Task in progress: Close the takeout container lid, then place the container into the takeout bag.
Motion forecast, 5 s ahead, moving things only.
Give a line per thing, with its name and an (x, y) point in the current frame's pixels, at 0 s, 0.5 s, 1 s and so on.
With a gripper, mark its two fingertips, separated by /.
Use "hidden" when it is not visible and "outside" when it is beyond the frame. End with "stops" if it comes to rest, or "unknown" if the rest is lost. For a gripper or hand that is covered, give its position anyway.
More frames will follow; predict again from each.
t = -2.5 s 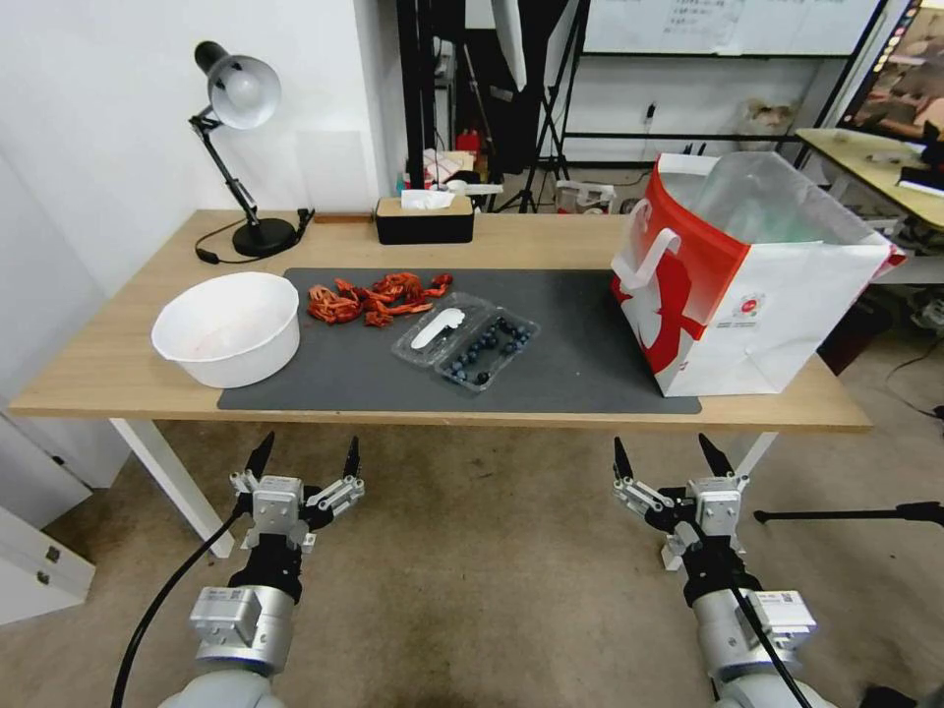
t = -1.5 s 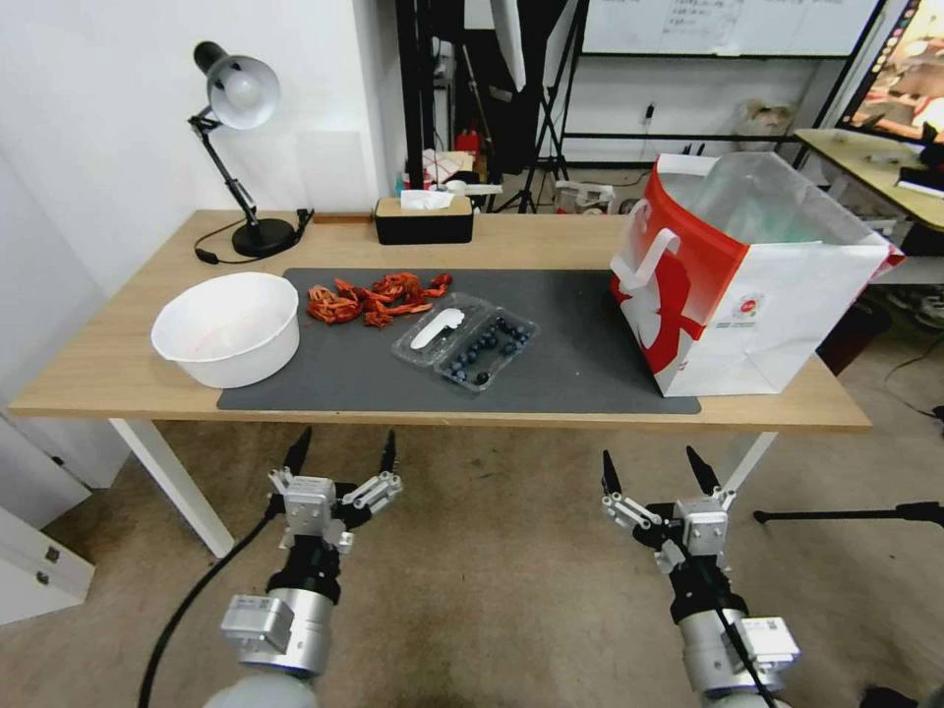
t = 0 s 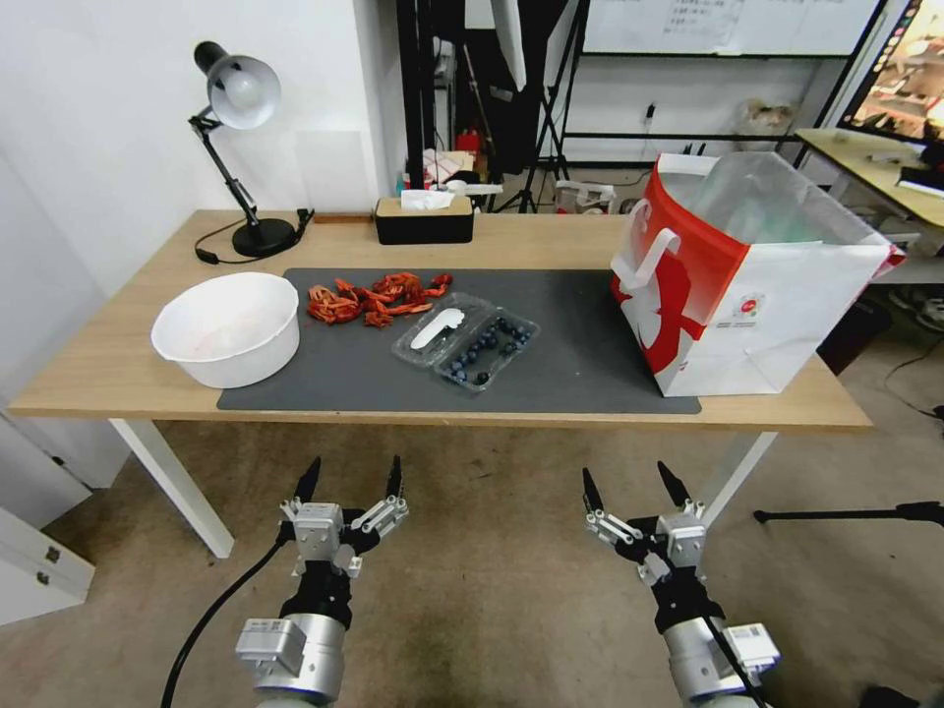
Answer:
robot's left gripper: (322, 459)/(398, 457) (326, 458)/(400, 457) (322, 460)/(396, 458) (321, 465)/(395, 462) (317, 465)/(390, 462) (317, 467)/(390, 463) (318, 469)/(390, 464) (317, 472)/(389, 467) (319, 477)/(390, 473) stops
robot's right gripper: (656, 464)/(585, 471) (640, 441)/(573, 448) (570, 398)/(507, 405) (548, 368)/(483, 370) (524, 365)/(461, 382) (519, 375)/(459, 393) (519, 375)/(459, 392) (527, 374)/(467, 389) (548, 373)/(487, 385) (573, 372)/(512, 380) (587, 372)/(525, 380)

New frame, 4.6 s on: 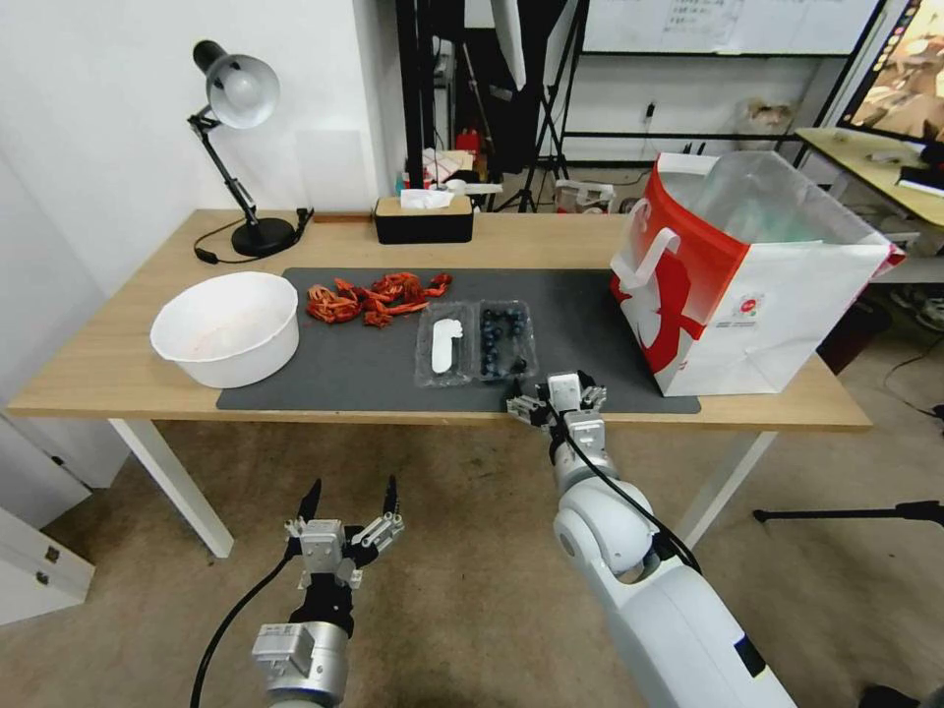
robot's left gripper: (323, 481)/(393, 477) (322, 482)/(392, 477) (318, 477)/(390, 472) (328, 471)/(399, 467) (339, 469)/(409, 465) (391, 442)/(445, 425) (459, 418)/(497, 385) (470, 413)/(505, 378) (475, 386)/(510, 349) stops
robot's right gripper: (577, 372)/(516, 380) (588, 375)/(526, 383) (639, 363)/(568, 367) (687, 438)/(613, 440) (692, 452)/(618, 452) (691, 454)/(617, 455) (666, 442)/(594, 447) (658, 454)/(587, 460) (668, 459)/(595, 464) stops

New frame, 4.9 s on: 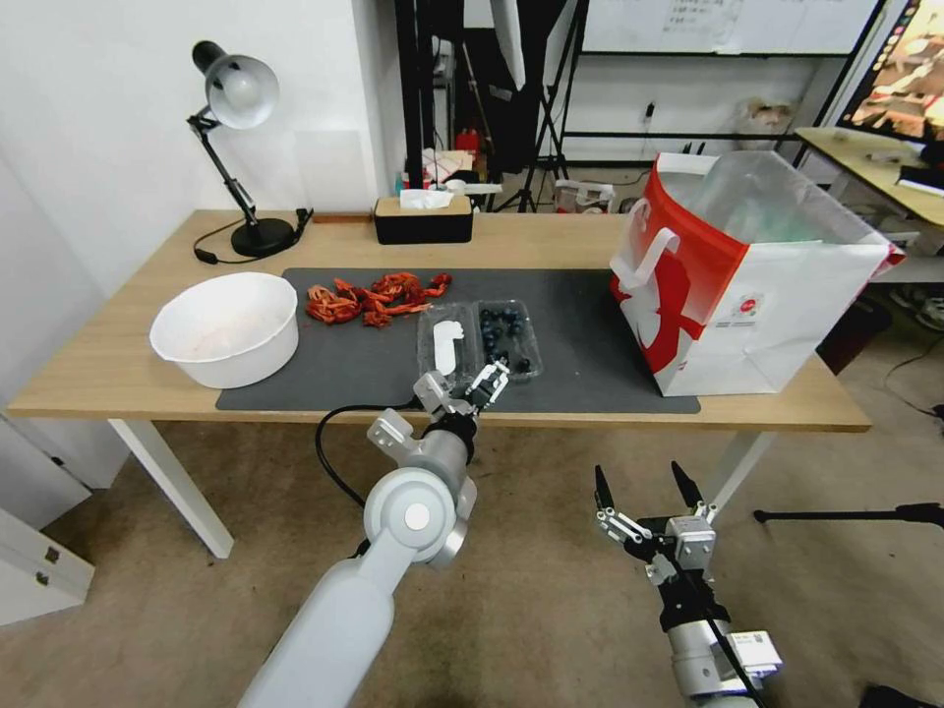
clear plastic container of blueberries: (479, 344) (478, 344) (474, 342) (477, 338) (487, 333) (498, 331) (511, 331) (515, 329) stops
robot's left gripper: (474, 393)/(508, 354) (467, 387)/(499, 348) (459, 380)/(489, 340) (458, 371)/(490, 333) (453, 351)/(500, 329) (462, 332)/(512, 317) (498, 323)/(552, 319) (533, 328)/(584, 322) (548, 344)/(585, 322) (541, 347)/(552, 341) (541, 351)/(541, 351)
robot's right gripper: (671, 464)/(598, 469) (670, 466)/(597, 470) (670, 469)/(597, 473) (667, 473)/(594, 477) (666, 475)/(593, 479) (665, 473)/(592, 478) (667, 472)/(593, 476) (675, 470)/(601, 474) (677, 468)/(602, 472) (717, 417)/(644, 416) (684, 359)/(655, 330)

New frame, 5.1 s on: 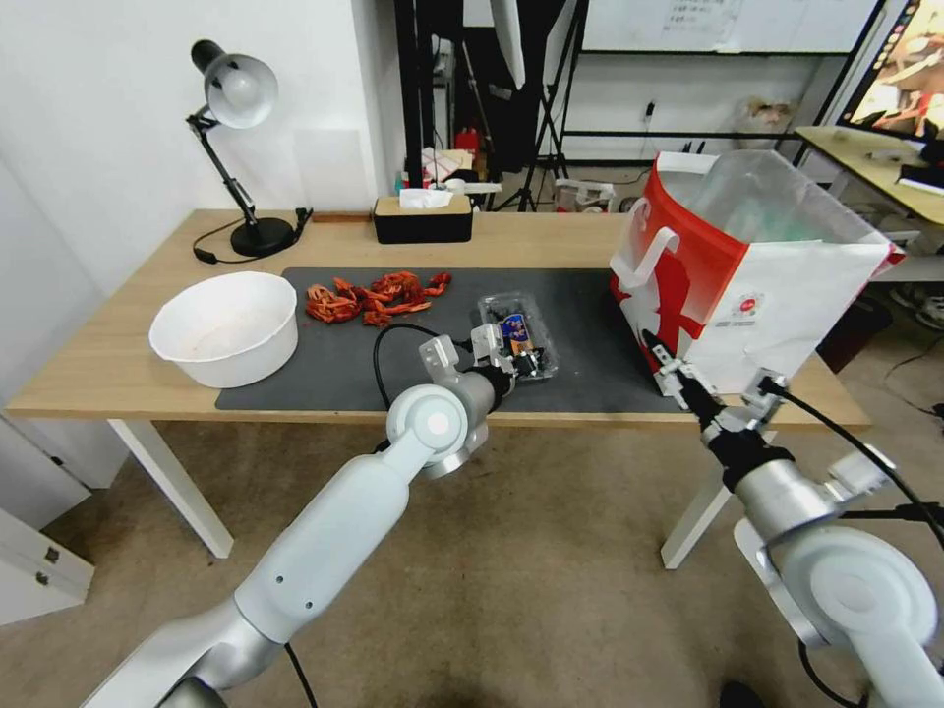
robot's left gripper: (543, 351)/(543, 351) (537, 353)/(537, 353) (535, 351)/(535, 351) (534, 351)/(534, 350) (532, 350)/(533, 350) (533, 351)/(533, 351) (533, 352)/(533, 352) (533, 350)/(533, 350) (534, 349)/(534, 349) (533, 344)/(533, 344) (516, 341)/(516, 341)
robot's right gripper: (673, 363)/(646, 333) (634, 349)/(602, 320) (611, 334)/(575, 308) (579, 332)/(541, 311) (567, 330)/(526, 314) (558, 340)/(516, 328) (550, 341)/(508, 329) (547, 340)/(507, 329) (538, 342)/(516, 335) (528, 341)/(528, 341) (535, 337)/(535, 337)

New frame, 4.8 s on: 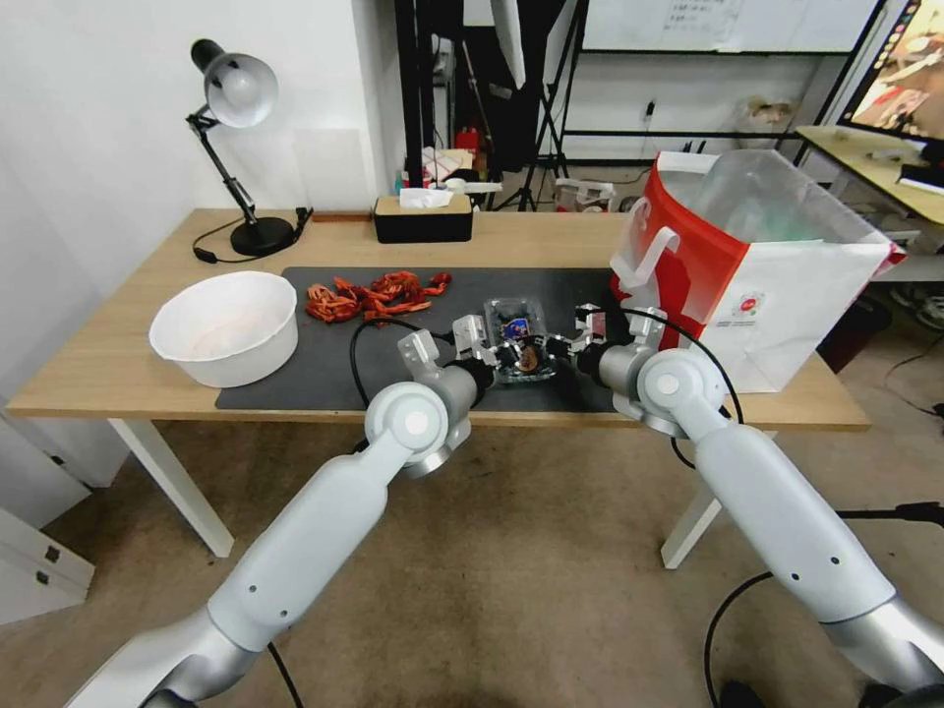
clear plastic container of blueberries: (519, 341) (521, 339) (523, 313) (525, 287) (553, 253) (683, 191) (813, 128) hidden hidden hidden hidden
robot's left gripper: (530, 340)/(530, 339) (478, 350)/(478, 350) (421, 371)/(437, 368) (345, 406)/(399, 408) (333, 419)/(396, 418) (340, 429)/(402, 427) (351, 436)/(413, 434) (350, 436)/(411, 435) (350, 432)/(411, 431) (346, 428)/(407, 424) (334, 425)/(396, 420)
robot's right gripper: (531, 340)/(531, 340) (533, 335)/(533, 335) (520, 333)/(520, 333) (513, 326)/(513, 326) (551, 241)/(551, 241) (787, 66)/(787, 65) (844, 128)/(843, 128) (824, 178)/(796, 168) (806, 177)/(735, 167) (723, 247)/(650, 265) (718, 350)/(645, 356)

